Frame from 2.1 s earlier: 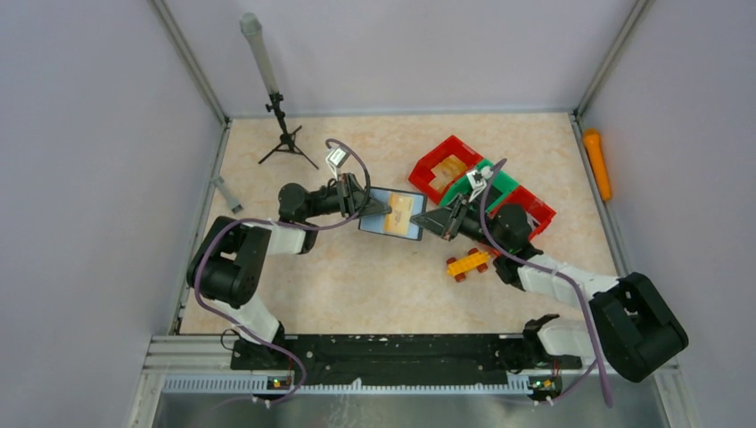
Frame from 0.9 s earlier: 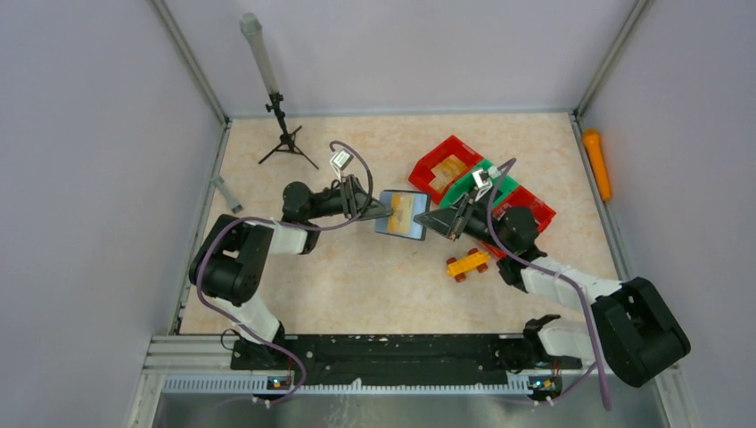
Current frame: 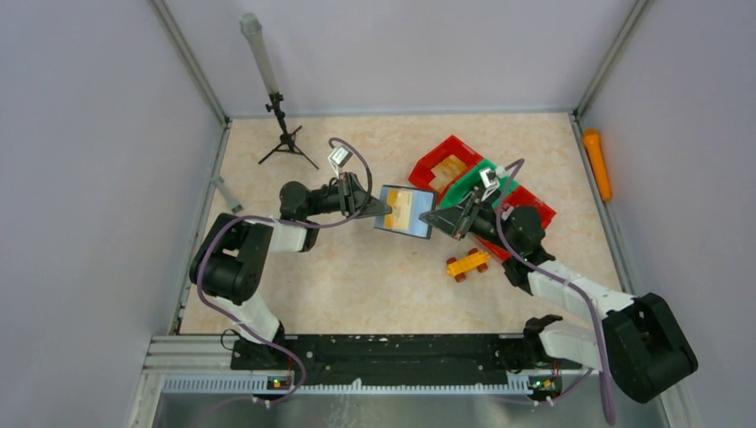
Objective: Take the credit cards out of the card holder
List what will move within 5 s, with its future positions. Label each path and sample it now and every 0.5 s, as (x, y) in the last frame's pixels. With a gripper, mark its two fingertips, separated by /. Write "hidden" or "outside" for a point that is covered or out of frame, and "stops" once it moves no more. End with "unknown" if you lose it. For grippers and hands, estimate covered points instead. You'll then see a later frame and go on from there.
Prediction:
black card holder with blue sleeves: (405, 212) (418, 213) (394, 235) (380, 252) stops
gold credit card: (398, 209) (393, 206) (381, 201) (373, 200) (378, 203) (385, 207) (389, 211) (392, 214) (391, 215) (391, 213) (396, 205)
robot's left gripper: (391, 207)/(391, 207) (386, 205)/(386, 205) (376, 200)/(376, 200) (367, 202)/(367, 202) (371, 204)/(371, 204) (379, 209)/(379, 209) (385, 216)/(385, 216) (383, 215)/(384, 216) (383, 216)/(386, 218) (387, 213)/(387, 213) (387, 212)/(388, 212)
robot's right gripper: (422, 214)/(422, 214) (433, 216)/(434, 216) (412, 245)/(412, 246) (394, 240)/(404, 240) (403, 221)/(413, 215) (400, 211)/(408, 204) (400, 210)/(402, 207) (401, 211)/(401, 211) stops

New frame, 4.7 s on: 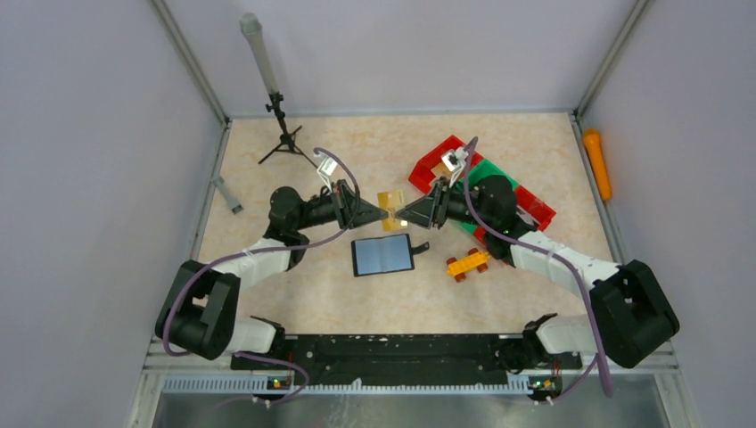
gold credit card: (392, 210) (399, 200) (429, 163) (435, 175) (438, 183) hidden hidden hidden (447, 173) stops
robot's left gripper: (387, 212)/(387, 212) (382, 211)/(385, 213) (357, 207)/(367, 208) (348, 219)/(359, 219) (344, 243)/(356, 242) (336, 255)/(353, 253) (340, 262)/(355, 260) (347, 267)/(361, 264) (351, 266)/(364, 262) (358, 265)/(369, 261) (365, 263)/(371, 261)
robot's right gripper: (396, 213)/(399, 211) (402, 207)/(402, 207) (434, 163)/(434, 163) (447, 155)/(447, 155) (451, 168)/(452, 168) (442, 172)/(452, 161) (419, 197)/(436, 188) (421, 249)/(431, 247) (416, 245)/(423, 244) (411, 255)/(422, 253) (406, 256)/(409, 255)

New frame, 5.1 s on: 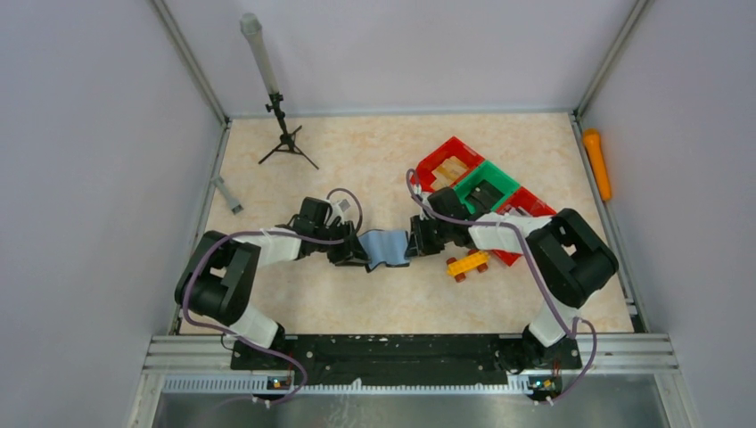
robot's left gripper: (365, 262)/(371, 260) (356, 260)/(363, 258) (344, 260)/(353, 259) (344, 255)/(354, 254) (354, 256)/(364, 255) (365, 252)/(372, 251) (361, 258)/(368, 257) (349, 259)/(357, 258) (345, 258)/(354, 257) stops
robot's right gripper: (404, 257)/(407, 256) (398, 249)/(401, 249) (407, 242)/(420, 239) (422, 246)/(434, 243) (419, 243)/(419, 243) (384, 232)/(384, 232) (371, 233)/(377, 233) (377, 244)/(385, 243) (375, 246)/(389, 245) (378, 235)/(391, 232) (388, 247)/(388, 247)

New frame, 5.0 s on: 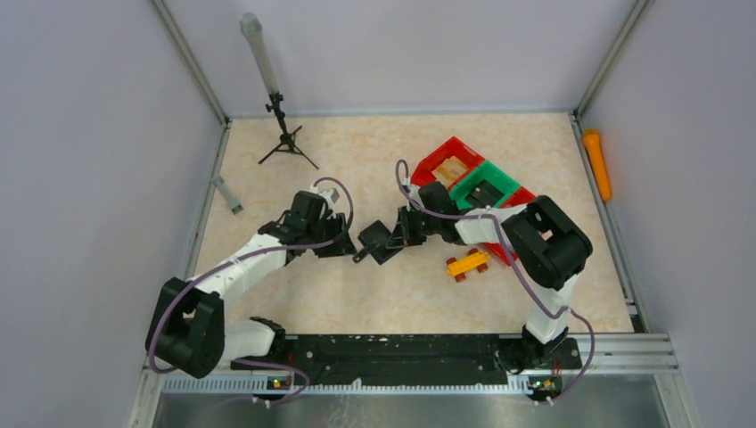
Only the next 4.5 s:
gold credit card: (446, 174) (446, 174) (446, 174) (446, 174) (446, 174) (444, 170) (430, 153) stops
row of red and green bins: (483, 199) (483, 199) (483, 199) (483, 199) (483, 199) (480, 195) (462, 175) stops
robot's left gripper: (345, 252)/(356, 251) (355, 239)/(364, 238) (354, 239)/(364, 237) (350, 236)/(360, 235) (319, 223)/(349, 220) (303, 224)/(334, 219) (298, 220)/(329, 214) (280, 220)/(312, 212) (252, 226)/(284, 216) (250, 212)/(281, 203)
robot's right gripper: (387, 246)/(387, 246) (381, 229)/(381, 229) (377, 227)/(377, 227) (406, 205)/(409, 205) (481, 198)/(512, 211) (476, 200)/(503, 215) (455, 164)/(482, 177) (508, 185)/(542, 199) (515, 220)/(550, 227) (511, 212)/(545, 216)

